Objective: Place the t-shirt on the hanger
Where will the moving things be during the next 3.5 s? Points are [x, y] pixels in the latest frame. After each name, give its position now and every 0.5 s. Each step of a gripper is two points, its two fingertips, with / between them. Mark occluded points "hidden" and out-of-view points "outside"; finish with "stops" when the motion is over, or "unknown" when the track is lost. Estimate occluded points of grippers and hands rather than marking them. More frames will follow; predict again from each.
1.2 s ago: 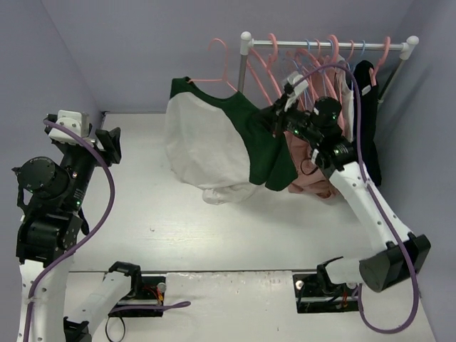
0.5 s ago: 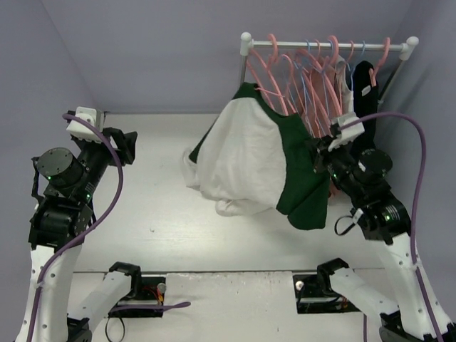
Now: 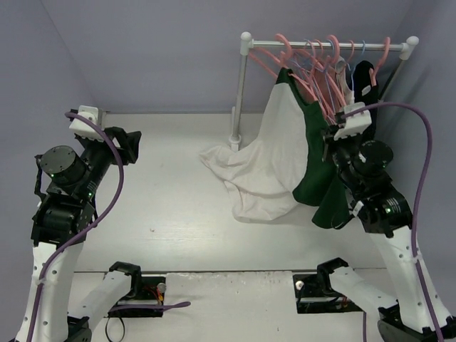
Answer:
green and white t-shirt: [285, 161] [271, 155] [261, 146] [257, 144] [255, 148] stops
thin pink hanger: [308, 90] [282, 87] [276, 70] [273, 70] [265, 79] stops
robot's left gripper: [122, 128]/[139, 131] [126, 131]/[141, 134] [129, 136]/[145, 139] [134, 142]/[149, 145] [135, 144]/[150, 147] [111, 150]/[135, 152] [105, 182]/[131, 183] [115, 185]/[139, 186]
robot's right gripper: [322, 129]/[323, 129] [301, 122]/[301, 122] [286, 101]/[286, 101] [281, 102]/[281, 102] [264, 116]/[281, 112] [302, 120]/[336, 112] [332, 163]/[364, 164] [324, 167]/[354, 167]

